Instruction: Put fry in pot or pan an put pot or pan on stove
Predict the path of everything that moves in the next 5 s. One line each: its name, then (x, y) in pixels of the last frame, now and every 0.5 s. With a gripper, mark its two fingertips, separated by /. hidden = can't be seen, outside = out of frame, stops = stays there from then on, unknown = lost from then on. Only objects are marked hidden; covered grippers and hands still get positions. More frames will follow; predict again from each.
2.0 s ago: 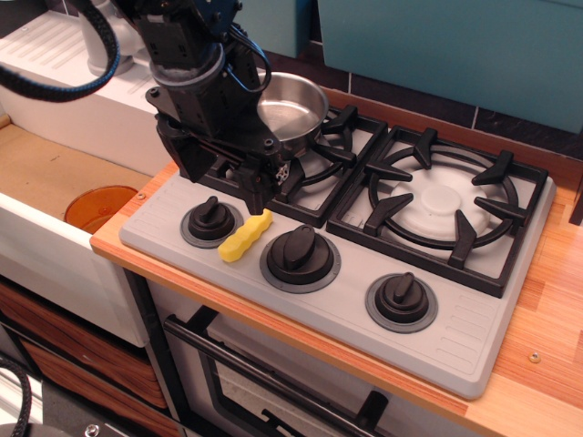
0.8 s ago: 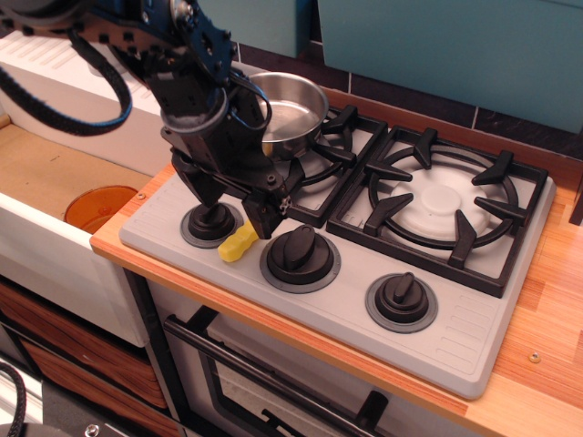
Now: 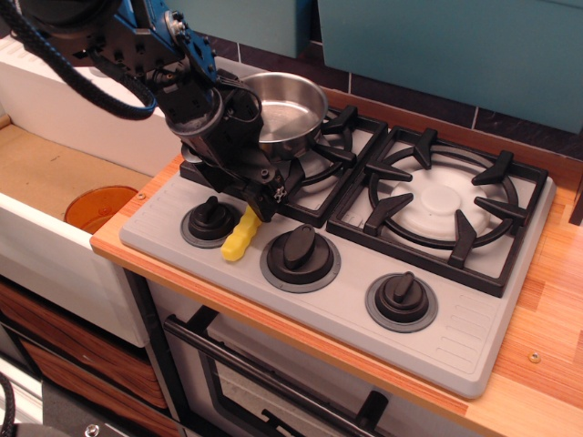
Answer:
yellow crinkle-cut fry: (242, 232) (243, 232) (244, 236) (244, 239) (252, 215) (237, 139) (249, 95) (260, 111) (266, 118) (271, 124) (271, 125)
black robot gripper: (221, 192)/(265, 220) (225, 195)/(263, 221) (236, 209)/(263, 229) (250, 224)/(271, 237) (261, 201)/(283, 213) (244, 128)/(266, 139) (255, 86)/(277, 96) (266, 94)/(289, 105) (257, 97)/(291, 111) (243, 99)/(291, 116) (240, 99)/(292, 117)

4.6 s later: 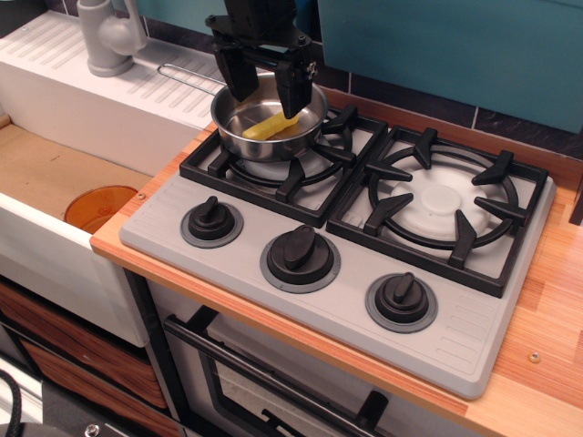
yellow crinkle-cut fry: (271, 125) (271, 125) (271, 125) (271, 125) (271, 128) (269, 133) (267, 137) (267, 141) (286, 151) (333, 157) (367, 163)
steel pan with wire handle: (268, 116) (268, 116) (268, 116) (268, 116) (267, 120) (265, 125) (261, 131) (263, 139) (307, 149) (362, 155) (401, 161)
black robot gripper: (240, 99)/(291, 117) (240, 99)/(292, 117) (249, 106)/(304, 125) (267, 122)/(326, 142) (276, 130)/(323, 149) (289, 140)/(322, 157) (295, 144)/(318, 159) (303, 143)/(323, 155) (361, 155)/(379, 167) (417, 168)/(438, 178) (453, 177)/(480, 187)

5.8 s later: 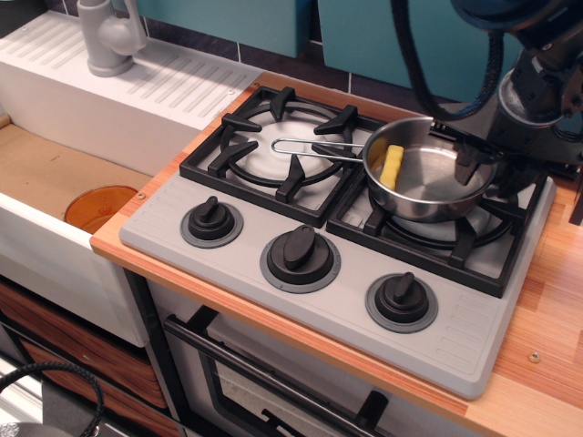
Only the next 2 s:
black robot gripper: (463, 182)/(504, 197) (435, 156)/(500, 177) (408, 129)/(496, 157) (325, 132)/(398, 156) (277, 134)/(345, 148)

